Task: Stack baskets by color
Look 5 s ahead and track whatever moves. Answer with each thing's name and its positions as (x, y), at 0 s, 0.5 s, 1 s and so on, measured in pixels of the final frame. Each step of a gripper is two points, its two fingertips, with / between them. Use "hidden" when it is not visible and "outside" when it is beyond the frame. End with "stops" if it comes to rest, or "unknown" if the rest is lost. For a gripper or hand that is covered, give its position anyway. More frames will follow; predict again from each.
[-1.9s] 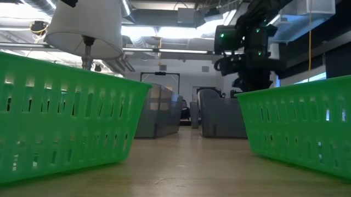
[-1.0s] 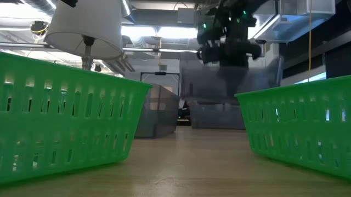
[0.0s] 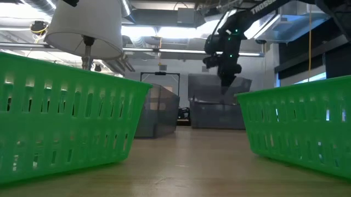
translucent gray bin: (219, 90) (221, 96) (222, 100) (220, 104) (219, 109) stops
robot's left gripper: (78, 2)/outside (78, 2)/outside (77, 2)/outside (77, 3)/outside (77, 3)/outside (76, 3)/outside (96, 5)/(95, 4) (106, 16)/(105, 15) (106, 15)/(105, 14) (103, 13)/(103, 12) (102, 12)/(102, 10)
robot's right gripper: (222, 94)/(222, 94) (224, 99)/(224, 99) (224, 103)/(224, 103) (223, 103)/(223, 103) (221, 101)/(220, 101) (200, 37)/(199, 40) (208, 9)/(206, 14) (200, 19)/(199, 23) (179, 45)/(178, 47) (169, 73)/(168, 74) (162, 89)/(162, 90)

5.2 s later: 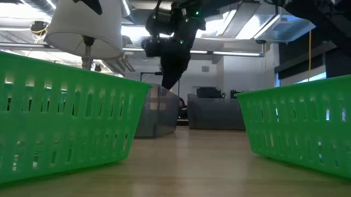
translucent gray bin: (149, 111) (152, 111) (177, 111) (201, 112) (219, 108) (224, 108) (221, 116) (217, 115) stops
robot's right gripper: (161, 95)/(161, 95) (163, 114)/(163, 114) (163, 114)/(163, 114) (174, 104)/(174, 104) (185, 103)/(185, 103) (185, 102)/(185, 102) (182, 112)/(180, 112) (182, 112)/(180, 112) (182, 105)/(177, 105) (181, 62)/(177, 62) outside

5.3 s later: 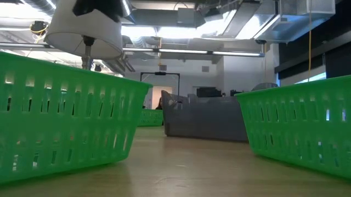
translucent gray bin: (217, 115) (217, 115) (217, 115) (217, 115) (216, 115) (216, 115) (215, 115) (225, 95) (233, 57) (226, 49) (219, 63)
robot's left gripper: (120, 21)/(123, 16) (146, 38)/(151, 35) (159, 65)/(165, 61) (171, 82)/(177, 80) (173, 95)/(178, 93) (171, 100)/(176, 99) (175, 115)/(180, 114) (181, 110)/(181, 110) (195, 75)/(195, 75) (190, 63)/(190, 63) (197, 73)/(197, 73)

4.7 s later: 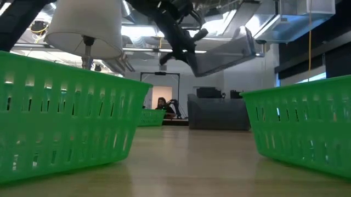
translucent gray bin: (221, 55) (218, 69) (219, 79) (220, 84) (220, 86) (217, 86) (215, 99) (213, 106) stops
robot's left gripper: (197, 65)/(197, 65) (193, 74)/(193, 74) (194, 83)/(194, 83) (192, 87)/(192, 87) (192, 89)/(192, 89) (189, 88)/(189, 88) (186, 90)/(187, 90) (185, 80)/(187, 80) (161, 48)/(163, 47) (120, 11)/(118, 7) outside

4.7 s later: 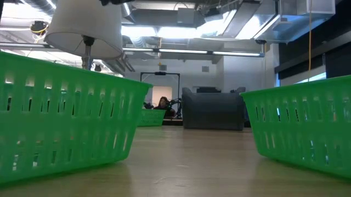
green plastic basket: (58, 118) (58, 118) (58, 118) (58, 118) (58, 118) (58, 118) (58, 118) (58, 118) (84, 109) (110, 101) (143, 107)
robot's left gripper: (105, 3)/outside outside outside outside outside outside outside outside outside outside outside
robot's right gripper: outside outside outside (159, 9)/(160, 12) (144, 32)/(149, 41) (105, 46)/(114, 59) (103, 71)/(114, 82) (99, 84)/(109, 93) (99, 115)/(107, 119) (130, 105)/(131, 105) (148, 98)/(148, 98)

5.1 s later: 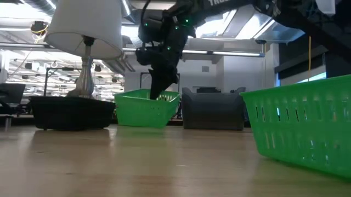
green plastic basket: (146, 109) (152, 114) (156, 118) stops
green plastic basket: hidden hidden (141, 117) (141, 117) (141, 117) (141, 117) (140, 116) (140, 108) (142, 90) (150, 68) (161, 63)
robot's right gripper: (151, 100)/(151, 100) (157, 108)/(157, 108) (155, 105)/(156, 105) (135, 77)/(135, 77) (130, 89)/(132, 89) (126, 101)/(129, 102) (126, 113)/(128, 114) (129, 117)/(129, 117) (133, 90)/(133, 90) (142, 63)/(142, 63) (155, 62)/(155, 62)

